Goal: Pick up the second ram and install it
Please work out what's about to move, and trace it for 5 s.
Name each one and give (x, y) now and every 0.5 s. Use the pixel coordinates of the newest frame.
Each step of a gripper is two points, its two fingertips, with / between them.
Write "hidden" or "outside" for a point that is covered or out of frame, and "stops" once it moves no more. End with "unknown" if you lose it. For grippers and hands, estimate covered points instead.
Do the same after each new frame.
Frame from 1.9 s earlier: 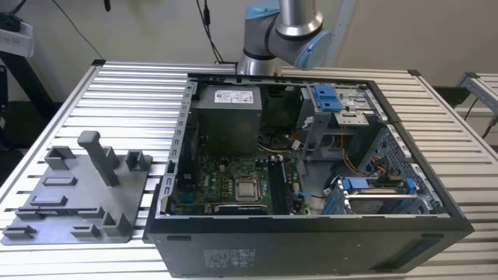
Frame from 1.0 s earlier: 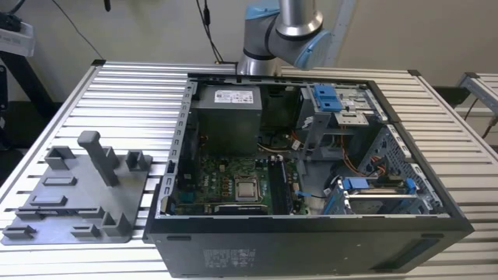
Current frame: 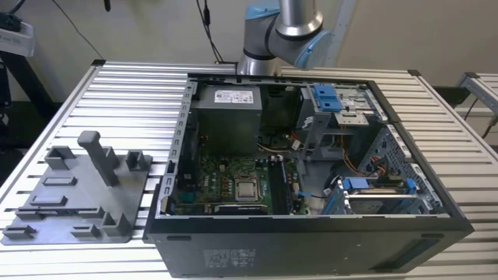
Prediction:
gripper: (3, 147)/outside (6, 143)/outside (6, 143)/outside (6, 143)/outside (8, 143)/outside (10, 145)/outside (13, 148)/(2, 163) (15, 150)/(4, 165) (16, 151)/(6, 166) stops

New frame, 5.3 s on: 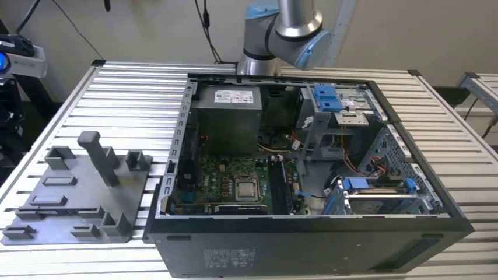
gripper: (20, 156)/(10, 170) (23, 159)/(14, 174) (26, 162)/(17, 177) (29, 166)/(20, 180) (32, 169)/(23, 183) (35, 172)/(26, 187) (36, 177)/(28, 191) (38, 182)/(30, 196) (39, 186)/(32, 201) (41, 190)/(34, 205) (44, 194)/(36, 209)

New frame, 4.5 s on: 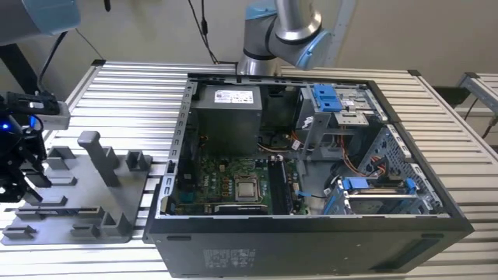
gripper: (41, 190)/(34, 205) (44, 194)/(36, 209) (46, 197)/(39, 212) (50, 199)/(43, 213) (52, 201)/(45, 215) (54, 203)/(47, 217) (56, 205)/(50, 219) (58, 207)/(52, 221) (60, 208)/(54, 222) stops

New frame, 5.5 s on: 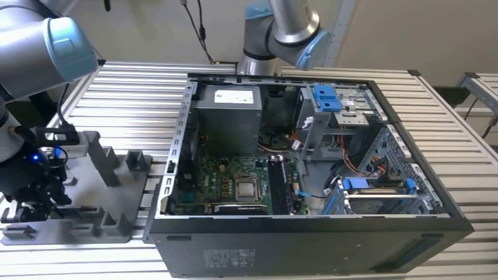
gripper: (63, 208)/(57, 221) (63, 208)/(57, 221) (62, 210)/(58, 219) (61, 212)/(59, 217) (61, 214)/(60, 216) (61, 214)/(60, 216) (61, 214)/(60, 216) (61, 214)/(60, 216) (59, 212)/(58, 214) (57, 210)/(56, 212) (56, 209)/(55, 211)

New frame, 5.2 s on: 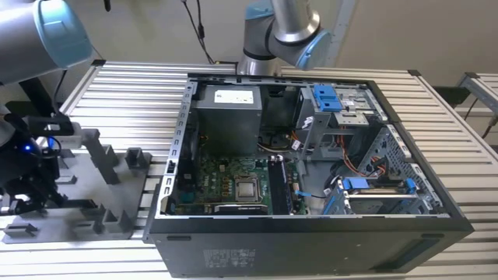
RAM stick: (54, 205) (54, 203) (53, 202) (52, 201) (51, 199) (50, 198) (49, 196) (47, 194) (46, 192) (45, 190) (43, 188)
gripper: (55, 208)/(54, 210) (54, 207)/(53, 209) (53, 206)/(52, 208) (52, 205)/(52, 207) (51, 204)/(50, 206) (50, 203)/(49, 205) (48, 201)/(47, 203) (46, 199)/(45, 201) (44, 197)/(43, 199) (43, 195)/(42, 197) (41, 193)/(40, 195)

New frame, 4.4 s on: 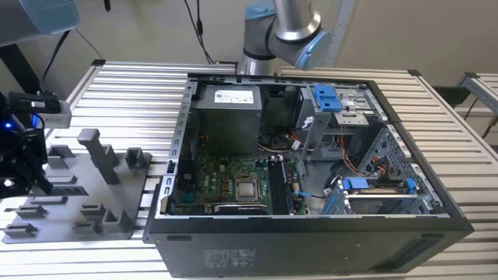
RAM stick: (45, 191) (43, 189) (42, 187) (40, 184) (38, 182) (36, 179) (34, 177) (32, 174) (30, 171) (28, 169) (26, 167)
gripper: (43, 195)/(42, 197) (41, 193)/(40, 196) (39, 191)/(38, 193) (36, 189)/(35, 191) (34, 186)/(33, 189) (32, 184)/(31, 186) (29, 182)/(28, 184) (27, 179)/(26, 181) (25, 177)/(24, 179) (22, 174)/(21, 176) (19, 171)/(18, 173)

